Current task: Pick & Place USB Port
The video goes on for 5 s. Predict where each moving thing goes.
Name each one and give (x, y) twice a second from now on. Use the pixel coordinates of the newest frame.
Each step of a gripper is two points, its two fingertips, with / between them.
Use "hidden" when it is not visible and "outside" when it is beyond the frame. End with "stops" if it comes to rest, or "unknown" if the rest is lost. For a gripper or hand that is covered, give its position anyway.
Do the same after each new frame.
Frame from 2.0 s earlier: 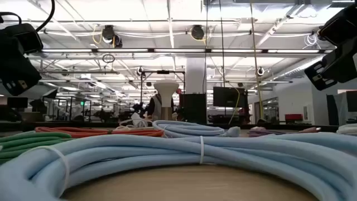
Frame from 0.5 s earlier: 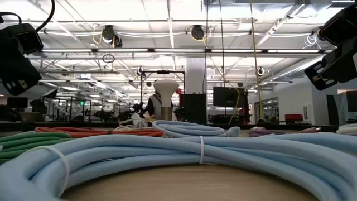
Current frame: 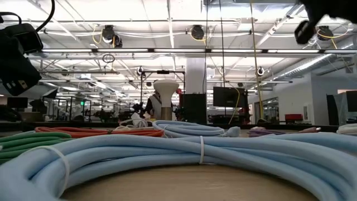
robot's left gripper: (38, 78)/(37, 75) (38, 78)/(37, 75) (62, 71)/(62, 69) (78, 8)/(78, 5) outside (77, 36)/(77, 36) (89, 34)/(90, 33) (85, 51)/(85, 50) (95, 54)/(95, 53) (96, 52)/(96, 50) (97, 52)/(97, 50)
robot's right gripper: outside outside outside (225, 1)/(225, 1) (224, 1)/(224, 1) (233, 49)/(233, 49) (194, 18)/(194, 18) (227, 55)/(228, 55) (259, 100)/(262, 101) (271, 124)/(274, 126) (272, 124)/(275, 126)

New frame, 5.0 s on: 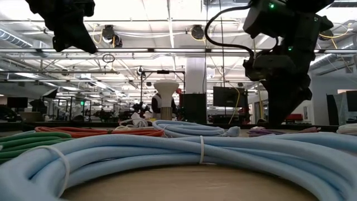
pink coiled USB cable: (301, 132) (284, 131) (271, 131) (248, 114) (213, 21) (185, 3) (178, 12) (176, 13) (181, 16) (188, 20) (183, 11)
robot's left gripper: (97, 52)/(97, 50) (96, 52)/(97, 50) (96, 52)/(97, 50) (97, 52)/(97, 50) (139, 28)/(139, 25) outside (177, 14)/outside (174, 15)/(175, 1) (175, 6)/(175, 1) outside (169, 12)/outside
robot's right gripper: (272, 124)/(275, 126) (274, 138)/(278, 140) (266, 137)/(267, 137) (243, 109)/(243, 109) (206, 11)/(206, 11) (178, 2)/(178, 2) outside outside outside (191, 17)/(191, 17) outside

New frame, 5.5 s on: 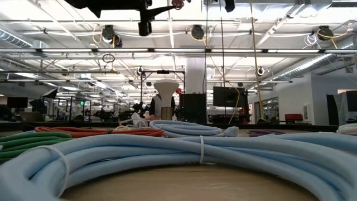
pink coiled USB cable: (178, 2) (166, 2) (137, 4) (102, 8) hidden hidden hidden hidden hidden hidden hidden
robot's left gripper: (176, 5)/outside (177, 1)/outside (164, 1)/outside outside outside outside outside outside outside outside (62, 69)/(74, 63)
robot's right gripper: outside (171, 3)/(171, 3) outside outside outside outside outside outside outside stops

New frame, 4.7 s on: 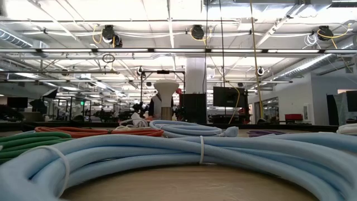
beige coiled USB cable: (122, 130) (122, 130) (122, 130) (122, 130) (122, 130) (122, 130) (82, 84) (32, 28) hidden hidden hidden
robot's left gripper: outside/(5, 19) (87, 77)/(101, 73) (113, 110)/(125, 107) (105, 116)/(117, 115) (103, 117)/(117, 117) (101, 135)/(115, 136) (104, 130)/(105, 130) (30, 30)/(30, 30) outside outside outside

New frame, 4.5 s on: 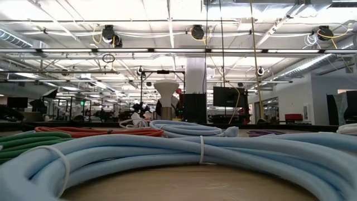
robot's left gripper: outside outside outside outside outside outside outside (91, 31)/(93, 28) (150, 24)/(151, 24) (144, 33)/(146, 29) (127, 37)/(127, 34)
robot's right gripper: outside outside outside outside outside outside outside outside outside (240, 73)/(238, 77) (284, 95)/(283, 97)

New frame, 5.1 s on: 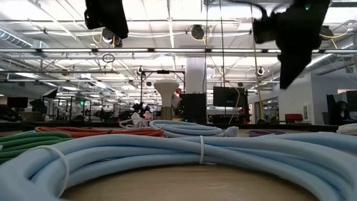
black coiled USB cable: (33, 128) (33, 128) (33, 128) (33, 128) (33, 128) (51, 115) (79, 92) (114, 59) (144, 27) (142, 26) (139, 24)
robot's left gripper: (128, 38)/(128, 35) (103, 61)/(104, 60) (27, 111)/(25, 112) (38, 112)/(25, 116) (43, 120)/(29, 126) (26, 134)/(21, 137) (68, 115)/(68, 115) (150, 4)/(150, 3) (164, 14)/(165, 13) (148, 32)/(148, 31) (154, 7)/(154, 7)
robot's right gripper: (281, 82)/(282, 86) (250, 53)/(252, 60) (228, 33)/(230, 43) (220, 25)/(222, 36) (216, 21)/(219, 32) (213, 18)/(216, 29) (205, 3)/(208, 16) (195, 8)/(197, 20) outside/(172, 5) outside/(166, 3) (164, 2)/(166, 19)

